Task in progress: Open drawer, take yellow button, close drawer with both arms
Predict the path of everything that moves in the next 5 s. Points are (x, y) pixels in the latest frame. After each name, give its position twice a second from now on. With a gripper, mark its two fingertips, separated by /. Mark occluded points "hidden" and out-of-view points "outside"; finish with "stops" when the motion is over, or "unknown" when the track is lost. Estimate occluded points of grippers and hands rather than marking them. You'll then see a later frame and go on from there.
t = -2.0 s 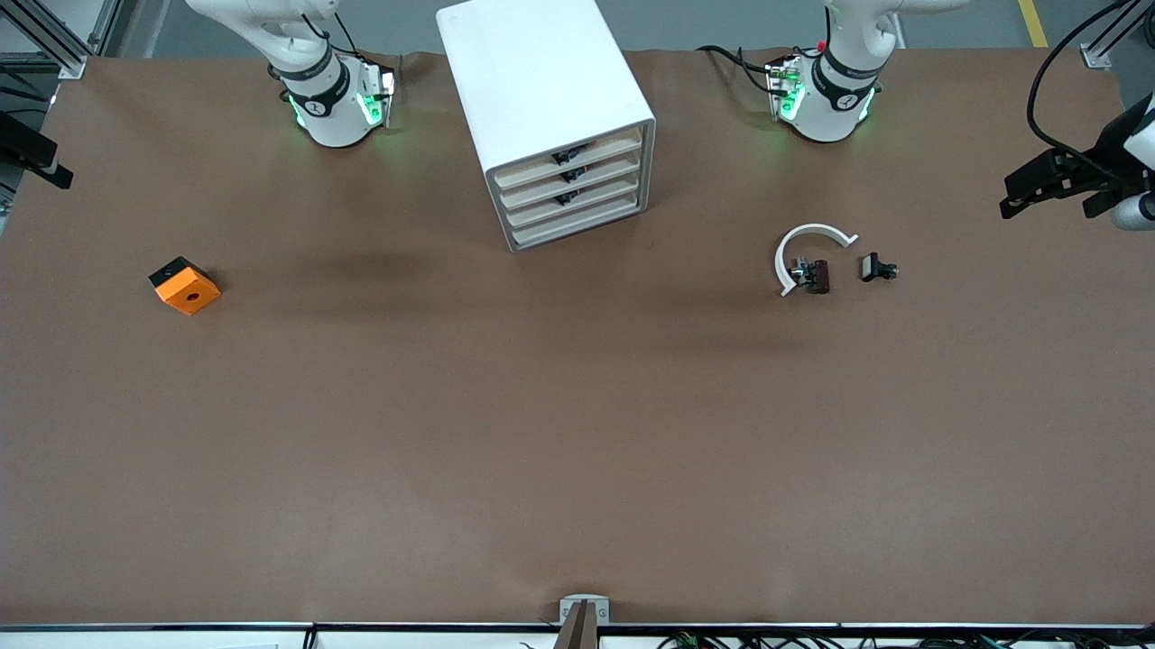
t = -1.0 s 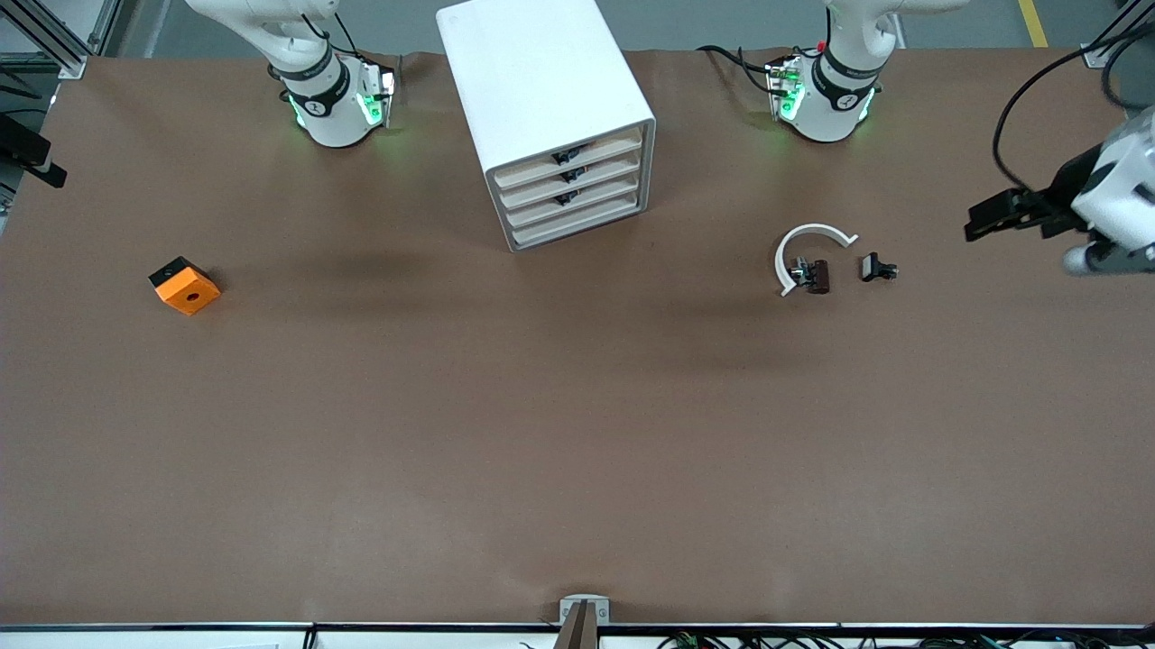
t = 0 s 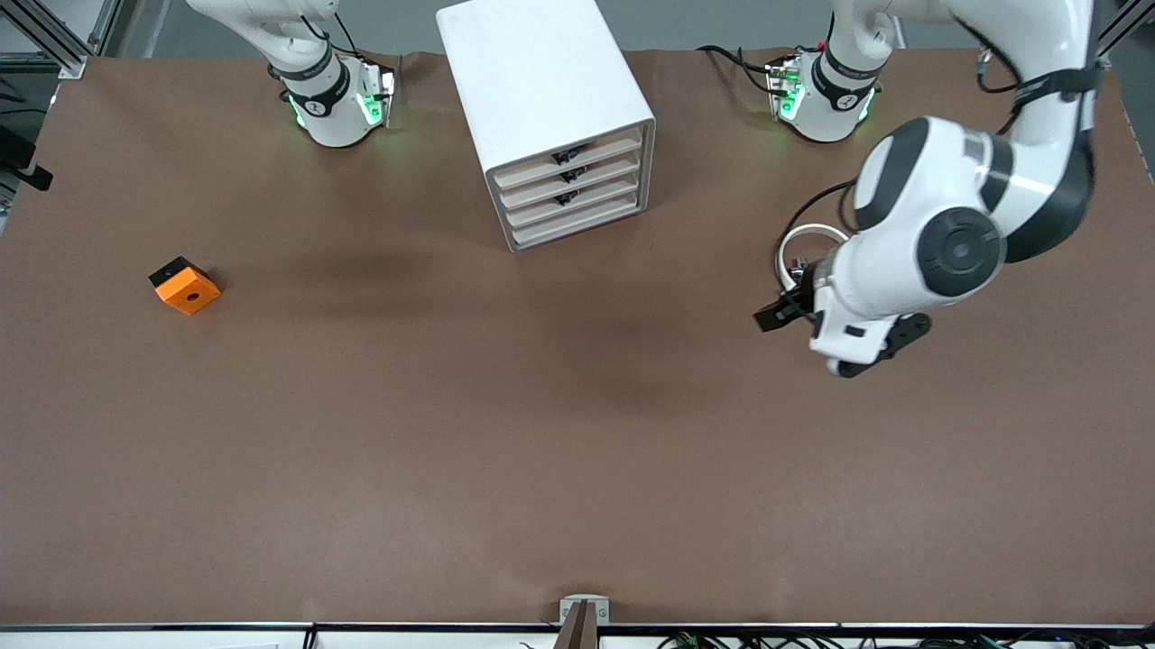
white top drawer: (550, 101) (550, 101) (550, 101) (550, 101) (550, 101) (550, 101) (550, 101) (550, 101) (550, 101) (550, 101) (559, 128)
robot's left gripper: (762, 315)/(813, 284) (678, 318)/(716, 276) (657, 320)/(681, 269) (653, 281)/(671, 233) (648, 249)/(655, 208) (634, 213)/(638, 192) (625, 179)/(627, 161) (624, 154)/(626, 136) (626, 139)/(627, 133) (627, 139)/(627, 134) (639, 169)/(639, 164)
robot's right gripper: outside/(48, 185) (10, 237)/(80, 240) (24, 262)/(90, 267) (22, 263)/(90, 267) (30, 263)/(96, 270) (55, 260)/(115, 270) (104, 257)/(162, 275) (114, 255)/(170, 277) (118, 254)/(175, 276) (155, 250)/(210, 277) (244, 261)/(298, 291)

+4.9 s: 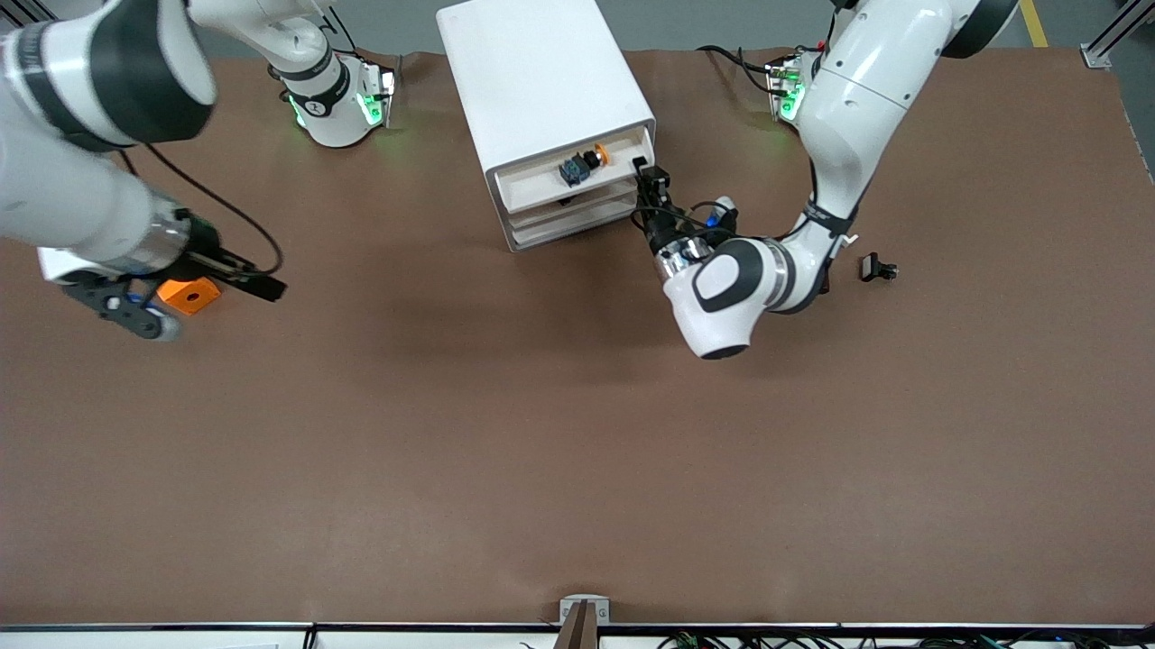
white top drawer: (558, 124) (569, 161) stops
yellow push button with dark body: (581, 166) (594, 200) stops
robot's left gripper: (636, 163)/(637, 158) (647, 200)/(648, 193) (650, 210)/(652, 200) (651, 237)/(659, 197) (669, 260)/(692, 213) (701, 297)/(735, 255) (704, 357)/(742, 320) (728, 408)/(771, 379) (722, 400)/(770, 375) (711, 384)/(761, 362) (715, 384)/(765, 362)
robot's right gripper: (228, 261)/(281, 290) (380, 246)/(427, 283) (477, 203)/(516, 245) (538, 187)/(572, 230) (570, 195)/(605, 234) (575, 201)/(612, 238) (566, 199)/(606, 234) stops

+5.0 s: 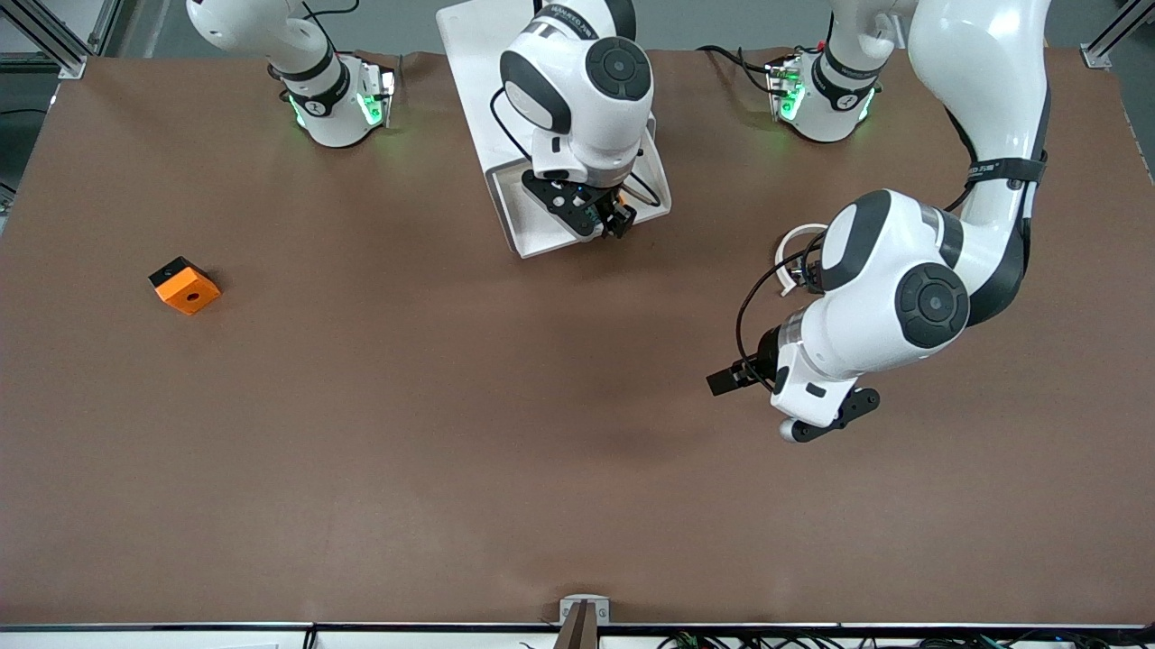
white top drawer: (572, 168) (572, 168) (572, 168) (572, 168) (572, 168) (572, 168) (571, 165) (569, 161) (567, 156) (563, 145) (559, 129)
yellow push button with dark body: (597, 207) (597, 207) (599, 206) (598, 206) (515, 226) (345, 298) (256, 351) (230, 379) (204, 407) (203, 419) (211, 420)
robot's left gripper: (715, 384)/(765, 362) (731, 387)/(784, 365) (728, 379)/(784, 360) (722, 392)/(778, 374) (719, 384)/(774, 368) (682, 335)/(738, 325) (638, 292)/(693, 289) (597, 255)/(651, 258) (582, 241)/(634, 246) (562, 224)/(614, 222) (558, 218)/(607, 207)
robot's right gripper: (571, 202)/(605, 232) (576, 206)/(603, 230) (581, 211)/(599, 226) (582, 211)/(600, 227) (519, 232)/(540, 247) (298, 321)/(323, 331) (202, 396)/(228, 400) (154, 419)/(179, 420) (170, 428)/(192, 428) (184, 431)/(206, 431) (170, 432)/(218, 433)

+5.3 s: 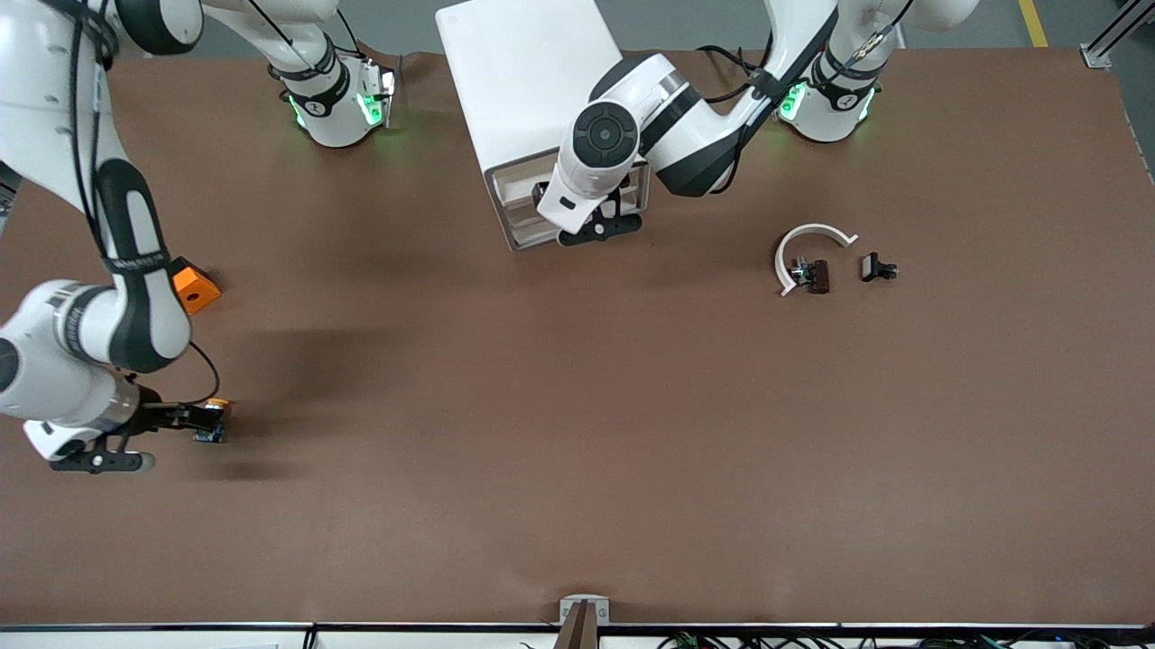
robot's left gripper: (551, 199)/(601, 188) (546, 188)/(594, 174) (543, 182)/(591, 168) (537, 197)/(586, 182) (581, 265)/(634, 253) (698, 278)/(755, 274) (834, 257)/(890, 254) (899, 229)/(957, 230) (955, 238)/(1023, 242) (996, 274)/(1065, 277) (981, 276)/(1051, 281)
robot's right gripper: (152, 424)/(204, 425) (79, 343)/(139, 343) (26, 278)/(95, 279) (41, 283)/(110, 285) (16, 262)/(90, 269) (12, 228)/(86, 236) outside/(74, 207) (20, 187)/(89, 196) (19, 186)/(89, 195) (10, 190)/(83, 195) (6, 189)/(80, 192)

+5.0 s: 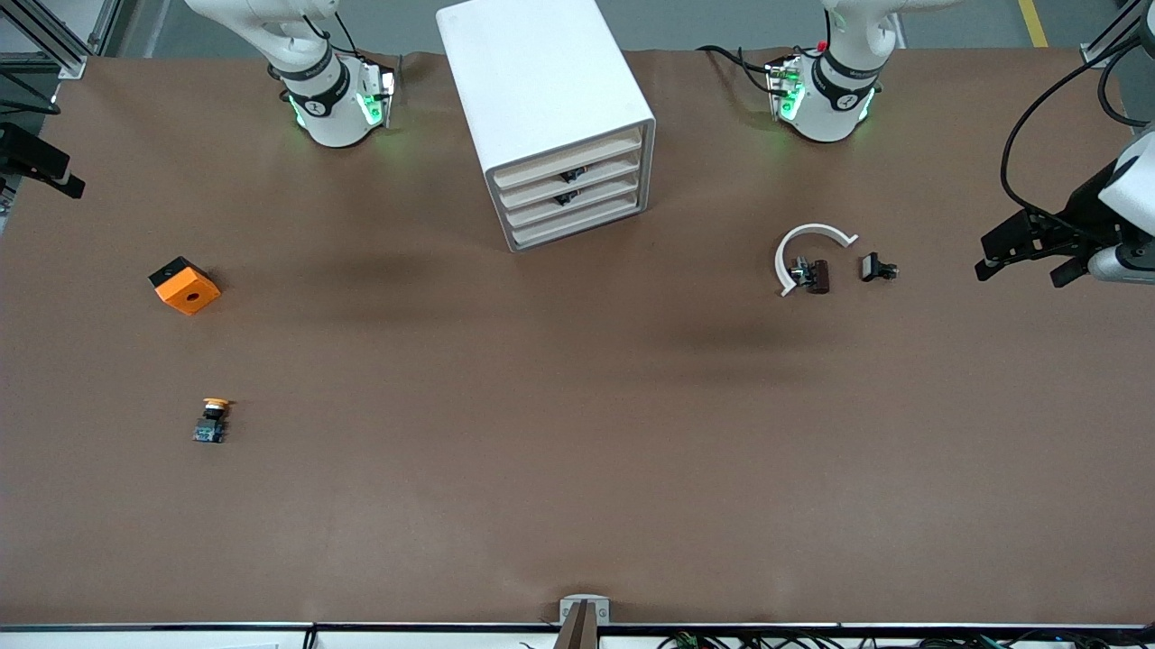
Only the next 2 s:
robot's left gripper: (981, 276)/(1051, 281) (988, 276)/(1058, 281) (1001, 273)/(1079, 279) (1024, 253)/(1109, 256) (1018, 259)/(1098, 256)

